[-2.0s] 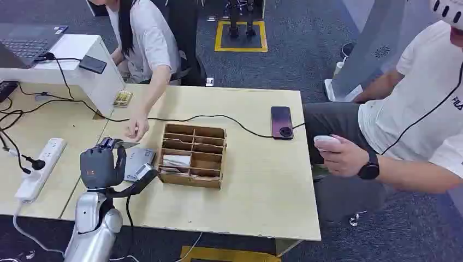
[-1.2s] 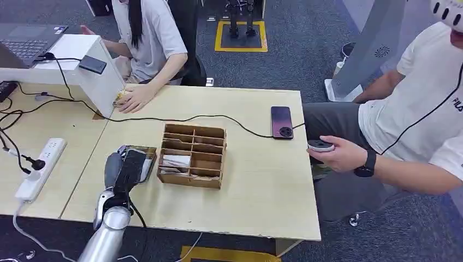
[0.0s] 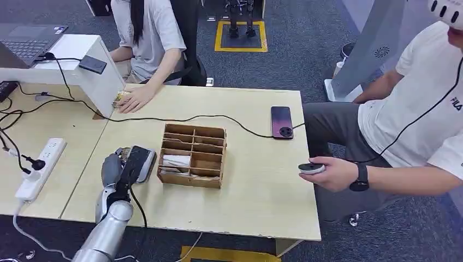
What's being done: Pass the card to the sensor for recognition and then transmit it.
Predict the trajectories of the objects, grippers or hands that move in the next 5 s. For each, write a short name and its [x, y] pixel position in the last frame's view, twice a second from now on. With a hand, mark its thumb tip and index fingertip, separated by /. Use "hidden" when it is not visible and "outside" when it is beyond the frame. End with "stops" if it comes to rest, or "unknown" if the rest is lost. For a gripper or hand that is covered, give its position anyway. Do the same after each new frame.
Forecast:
gold card: [135, 153] [133, 155] [132, 157] [131, 159] [132, 157] [134, 157] [137, 158] [124, 142] [100, 110] [111, 102] [112, 103]
white VR controller: [316, 172] [314, 171] [313, 171] [311, 170] [307, 169] [307, 170] [317, 153] [326, 134] [315, 118] [307, 117] [307, 121]
left robot hand: [128, 156]/[122, 150] [127, 158]/[121, 151] [127, 160]/[120, 153] [126, 161]/[119, 154] [127, 160]/[119, 153] [129, 160]/[122, 152] [130, 161]/[124, 156] [120, 146]/[113, 143] [99, 115]/[89, 109] [106, 106]/[101, 98] [112, 109]/[103, 94]
human hand, with wristwatch on the right: [310, 160]/[300, 174] [308, 160]/[298, 174] [306, 160]/[296, 174] [304, 161]/[294, 174] [299, 160]/[290, 173] [299, 161]/[290, 174] [312, 144]/[298, 156] [325, 121]/[306, 131] [320, 107]/[297, 110] [312, 106]/[289, 110] [311, 110]/[289, 117]
middle human hand, card recipient's: [124, 90]/[117, 104] [124, 90]/[117, 104] [123, 91]/[117, 104] [123, 91]/[116, 103] [126, 89]/[122, 101] [126, 90]/[120, 101] [112, 93]/[116, 106] [113, 91]/[117, 102] [119, 80]/[120, 85] [119, 88]/[121, 96] [123, 91]/[118, 99]

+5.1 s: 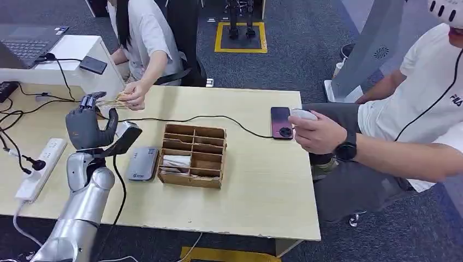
gold card: [112, 103] [132, 95] [140, 97] [138, 97] [132, 96] [125, 96] [122, 98] hidden hidden hidden hidden
white VR controller: [307, 122] [367, 119] [384, 117] [365, 126] [353, 135] [351, 133] [349, 126] [342, 125] [338, 124] stops
left robot hand: [113, 109]/[103, 93] [135, 138]/[105, 100] [169, 177]/[156, 136] [185, 200]/[189, 162] [172, 196]/[180, 162] [163, 195]/[169, 159] [161, 194]/[166, 156] [167, 189]/[171, 150] [171, 186]/[174, 148] [172, 187]/[174, 152] [172, 185]/[175, 157]
human hand, with wristwatch on the right: [311, 111]/[289, 119] [372, 108]/[352, 107] [388, 109]/[370, 106] [369, 120]/[349, 119] [357, 130]/[337, 130] [355, 128]/[334, 130] [354, 121]/[334, 122] [347, 120]/[327, 122] [343, 119]/[324, 121] stops
middle human hand, card recipient's: [124, 92]/[118, 99] [142, 94]/[138, 98] [148, 97]/[144, 103] [143, 97]/[138, 103] [136, 97]/[130, 102] [127, 97]/[123, 103] [122, 98]/[119, 106] [118, 98]/[116, 106] stops

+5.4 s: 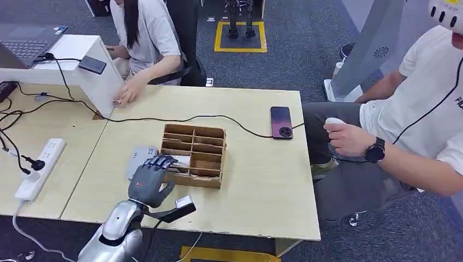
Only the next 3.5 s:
gold card: [172, 172] [170, 175] [166, 164] [105, 79] [106, 91] [114, 98] [118, 97] [122, 96]
white VR controller: [336, 129] [339, 129] [427, 59] [398, 74] [343, 106] [360, 154] [395, 206] [422, 248]
left robot hand: [172, 183]/[176, 161] [170, 178]/[173, 168] [164, 164]/[166, 155] [101, 77]/[105, 68] [102, 90]/[104, 83] [94, 111]/[86, 93] [78, 126]/[58, 95] [65, 138]/[35, 97]
human hand, with wristwatch on the right: [341, 124]/[323, 127] [346, 124]/[328, 127] [429, 48]/[411, 52] [375, 86]/[380, 70] [339, 103]/[326, 104] [356, 144]/[348, 156] [383, 196]/[388, 214] [404, 237]/[420, 261]
middle human hand, card recipient's: [119, 94]/[116, 102] [120, 95]/[116, 101] [124, 96]/[119, 104] [130, 85]/[127, 94] [123, 78]/[131, 97] [124, 82]/[130, 99] [129, 89]/[128, 100] [132, 95]/[127, 101]

